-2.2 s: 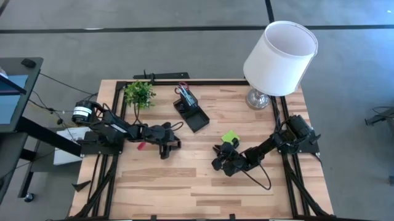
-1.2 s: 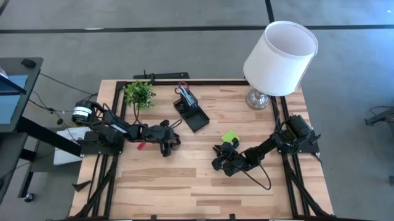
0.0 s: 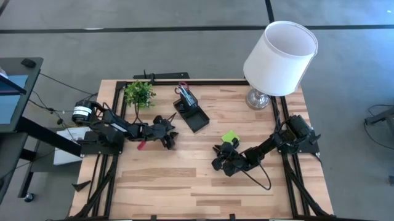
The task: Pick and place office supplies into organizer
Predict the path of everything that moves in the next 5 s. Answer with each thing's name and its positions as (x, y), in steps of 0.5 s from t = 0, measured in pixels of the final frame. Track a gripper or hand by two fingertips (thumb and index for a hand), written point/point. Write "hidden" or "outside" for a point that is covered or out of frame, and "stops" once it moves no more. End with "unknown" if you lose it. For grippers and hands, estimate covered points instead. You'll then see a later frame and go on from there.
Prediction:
robot's left gripper: (175, 128)/(178, 133) (177, 129)/(177, 130) (180, 130)/(180, 130) (180, 131)/(181, 133) (188, 122)/(190, 126) (158, 96)/(161, 101) (160, 130)/(163, 132) (156, 127)/(159, 129) (148, 123)/(151, 125) stops
robot's right gripper: (213, 148)/(214, 146) (213, 148)/(214, 146) (213, 148)/(214, 146) (213, 148)/(214, 146) (213, 148)/(214, 146) (214, 150)/(215, 149) (213, 148)/(215, 147) (196, 145)/(197, 144) (168, 142)/(169, 140) (169, 136)/(172, 133) (168, 132)/(174, 128)

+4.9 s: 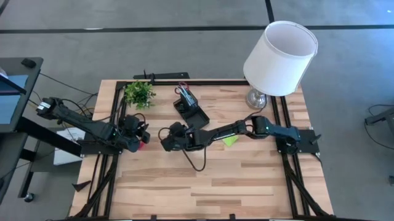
robot's right gripper: (169, 131)/(174, 128) (169, 131)/(174, 128) (170, 130)/(175, 127) (171, 130)/(177, 127) (171, 130)/(177, 127) (172, 131)/(177, 128) (172, 130)/(176, 128) (168, 129)/(172, 126) (172, 114)/(176, 112) (178, 106)/(183, 104) (182, 106)/(187, 104)

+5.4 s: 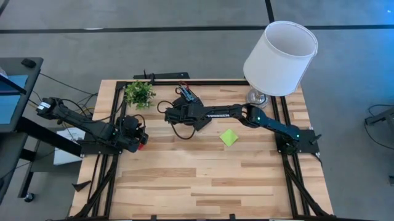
robot's left gripper: (142, 124)/(145, 126) (140, 128)/(144, 130) (145, 139)/(147, 142) (142, 143)/(144, 146) (142, 142)/(144, 145) (142, 143)/(144, 146) (141, 145)/(143, 148) (139, 140)/(144, 146) (140, 140)/(144, 145) (142, 140)/(145, 143) (147, 135)/(148, 135)
robot's right gripper: (181, 107)/(187, 103) (174, 115)/(180, 110) (173, 134)/(177, 128) (193, 138)/(197, 133) (220, 117)/(224, 113) (222, 137)/(226, 133) (220, 140)/(224, 136) stops

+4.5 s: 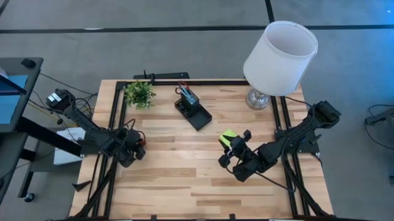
small red stapler: (142, 144) hidden hidden hidden hidden hidden (147, 145) (147, 145) (148, 145) (154, 142) hidden
robot's left gripper: (142, 140)/(145, 143) (147, 135)/(148, 135) (155, 133)/(155, 134) (159, 141)/(161, 144) (167, 141)/(169, 143) (159, 153)/(161, 155) (150, 150)/(150, 150) (145, 145)/(145, 145) (140, 145)/(140, 145) (150, 142)/(150, 142) (173, 132)/(173, 132)

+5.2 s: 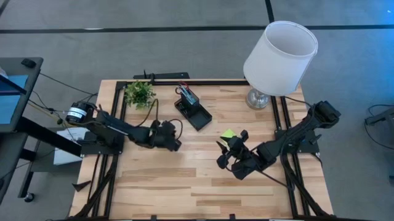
robot's left gripper: (176, 131)/(176, 132) (160, 138)/(160, 138) (161, 138)/(162, 139) (163, 133)/(167, 135) (161, 134)/(165, 136) (159, 137)/(163, 139) (157, 136)/(161, 138) (158, 135)/(160, 136) (168, 128)/(168, 128) (184, 107)/(184, 107) (183, 103)/(184, 103)

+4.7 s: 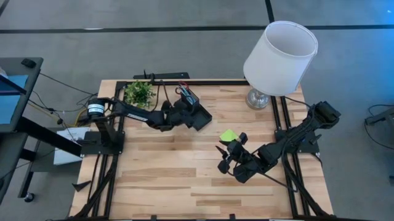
passerby's hand: outside outside outside outside outside (62, 6)/(68, 8) outside outside outside (135, 19)/(132, 22) (211, 10)/(207, 13)
robot's left gripper: (185, 107)/(185, 108) (184, 103)/(184, 103) (182, 102)/(183, 103) (181, 102)/(185, 105) (181, 103)/(182, 104) (179, 104)/(179, 104) (179, 106)/(180, 106) (180, 104)/(180, 105) (180, 104)/(183, 107) (182, 104)/(184, 107) (177, 98)/(179, 101)
robot's right gripper: (216, 146)/(219, 142) (216, 148)/(219, 143) (216, 147)/(219, 143) (216, 147)/(219, 142) (216, 147)/(219, 142) (216, 147)/(219, 143) (216, 148)/(219, 143) (216, 148)/(218, 143) (216, 148)/(219, 143) (216, 148)/(219, 143) (218, 155)/(221, 151)

